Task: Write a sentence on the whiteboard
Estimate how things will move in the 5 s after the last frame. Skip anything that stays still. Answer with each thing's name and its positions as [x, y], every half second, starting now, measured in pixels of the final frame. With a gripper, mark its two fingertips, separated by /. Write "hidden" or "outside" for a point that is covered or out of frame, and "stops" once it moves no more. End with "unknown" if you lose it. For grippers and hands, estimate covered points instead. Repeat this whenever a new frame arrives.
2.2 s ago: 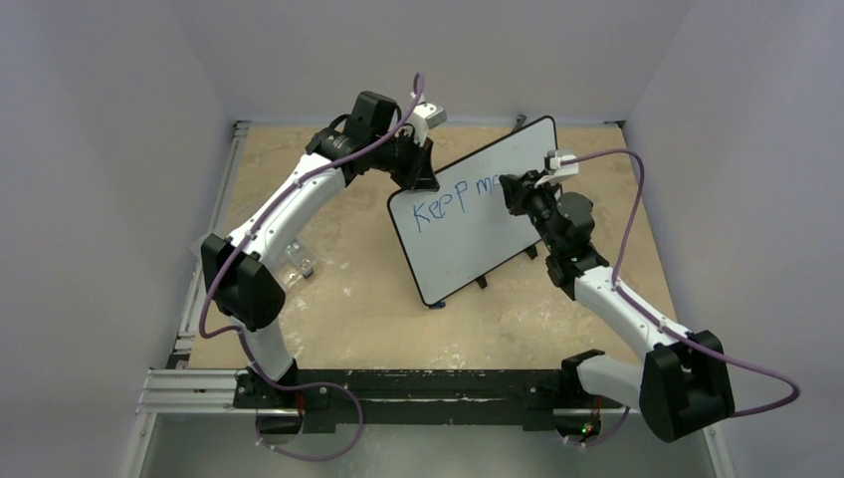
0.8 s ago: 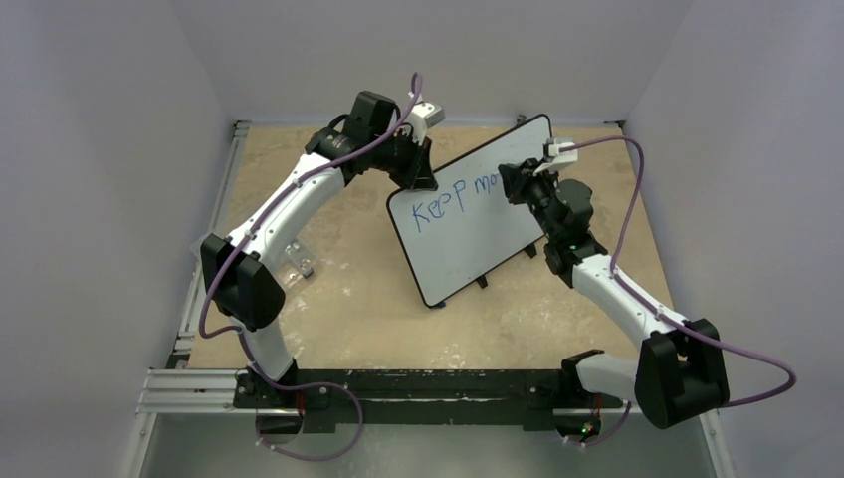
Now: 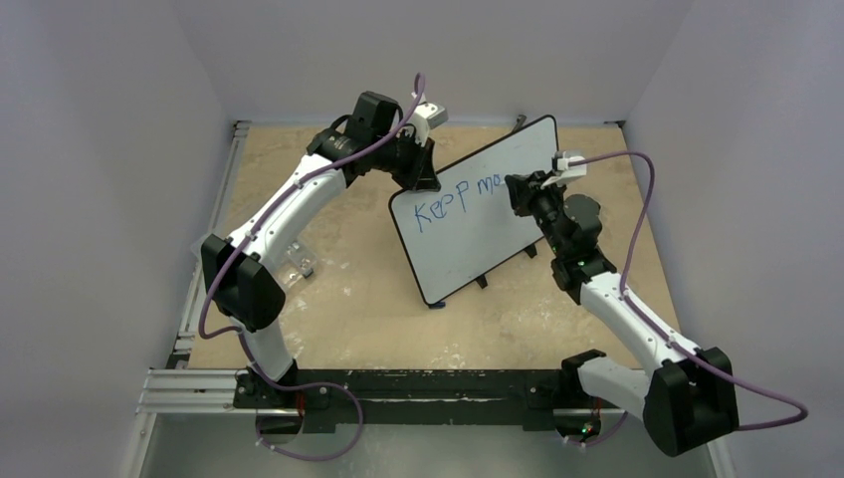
blue marker: [514, 181] [515, 172] [516, 167] [519, 171] [521, 173] [522, 162] stops
robot's right gripper: [509, 175]/[512, 175] [510, 166]/[513, 166] [511, 160]/[515, 160] [513, 167]/[517, 167] [514, 170]/[518, 170] [516, 156]/[519, 156] [522, 153]/[526, 153] stops

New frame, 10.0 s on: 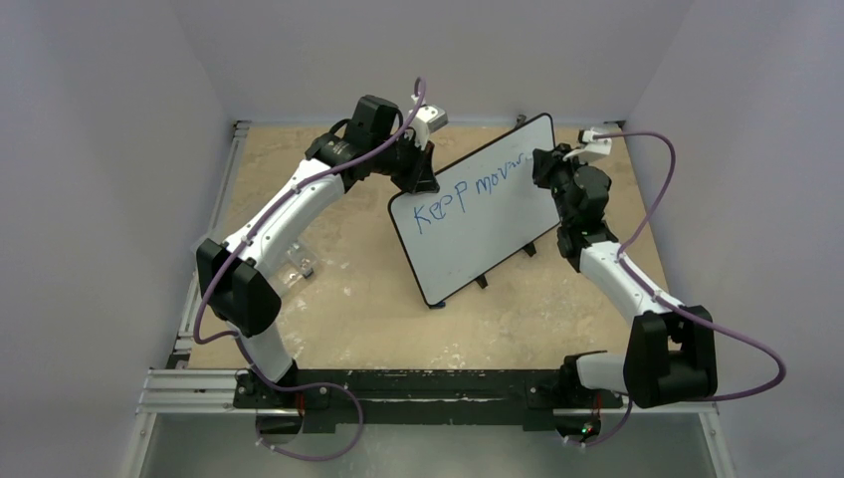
blue marker: [541, 156] [541, 157] [540, 149] [540, 149] [547, 155] [556, 156] [558, 147] [555, 139] [551, 139] [549, 148] [553, 139]
robot's right gripper: [538, 150]/[541, 151] [537, 152]/[541, 153] [536, 144]/[539, 145] [534, 143]/[538, 144] [545, 149]/[549, 150] [551, 152]/[555, 153] [558, 142]/[562, 143] [551, 134]/[554, 135] [545, 134]/[548, 135] [543, 145]/[546, 145] [547, 134]/[551, 135]

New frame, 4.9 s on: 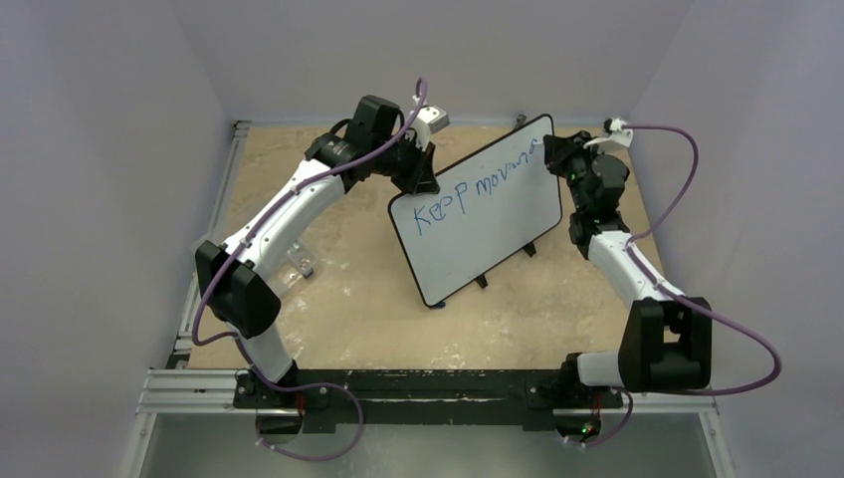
blue marker: [553, 140] [553, 135] [551, 161] [547, 169] [544, 167] [556, 177] [548, 194] [530, 204] [492, 223] [474, 236] [457, 248]
robot's left gripper: [435, 187]/[436, 187] [435, 187]/[436, 187] [434, 187]/[435, 188] [433, 187]/[434, 188] [434, 187]/[435, 188] [434, 187]/[435, 188] [432, 189]/[433, 190] [429, 193]/[430, 194] [422, 195]/[423, 196] [419, 196]/[420, 196] [411, 195]/[413, 196]
robot's right gripper: [547, 136]/[550, 137] [548, 130]/[551, 131] [545, 158]/[548, 159] [542, 167]/[545, 168] [538, 159]/[541, 160] [552, 169]/[555, 170] [542, 188]/[545, 189] [524, 198]/[527, 198] [482, 219]/[484, 217] [456, 242]/[458, 239] [437, 254]/[439, 251]

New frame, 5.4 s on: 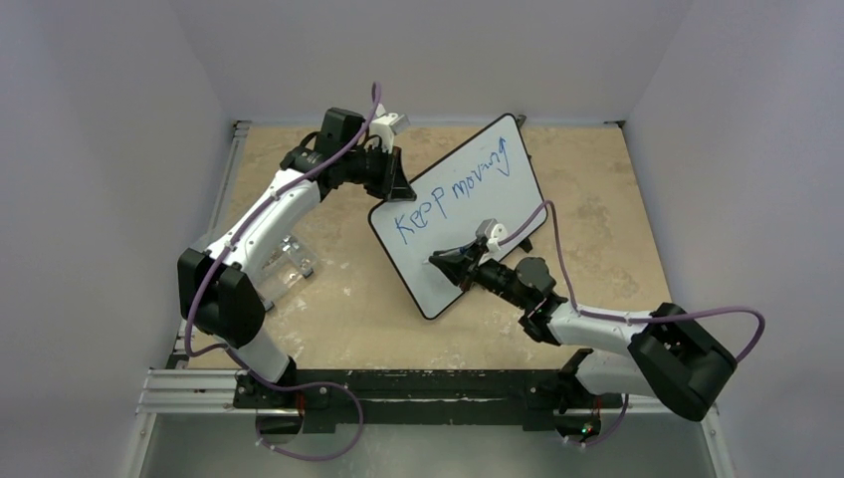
blue marker: [442, 259] [442, 259] [444, 259] [442, 248] [440, 242] [445, 250] [450, 249] [447, 236] [444, 237] [448, 247] [456, 265]
robot's right gripper: [431, 255]/[433, 252] [431, 254]/[433, 251] [435, 255]/[437, 252] [434, 248]/[436, 245] [431, 235]/[433, 233] [436, 248]/[438, 246] [445, 245]/[448, 242] [438, 235]/[440, 233] [435, 231]/[438, 229] [438, 238]/[441, 236] [447, 262]/[450, 260]

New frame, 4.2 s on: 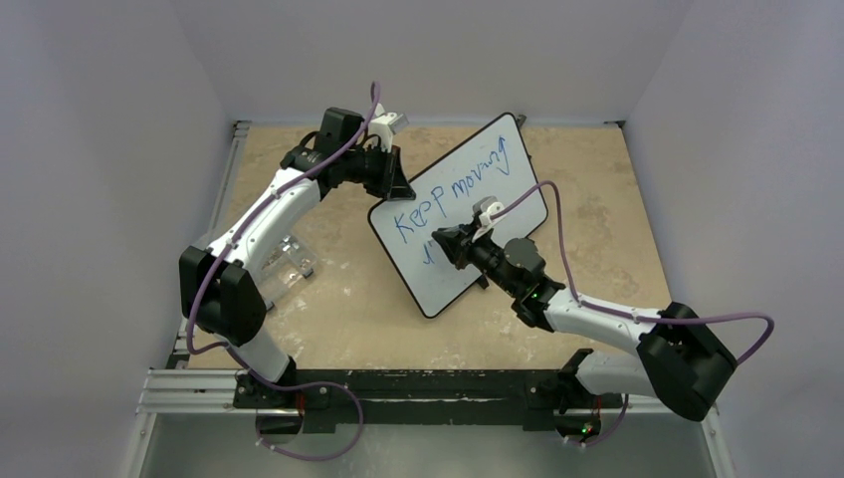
blue marker: [443, 236] [452, 256] [455, 259] [451, 245] [445, 234] [445, 230] [449, 230] [452, 234] [446, 241] [448, 245] [457, 242]
robot's right gripper: [435, 231]/[438, 229] [443, 252]/[446, 251] [449, 262]/[452, 260] [442, 240]/[445, 238] [435, 226]/[438, 224] [436, 226]/[439, 224] [443, 221]/[446, 219] [448, 230]/[451, 228] [437, 237]/[440, 236] [439, 242]/[442, 240] [448, 238]/[451, 236]

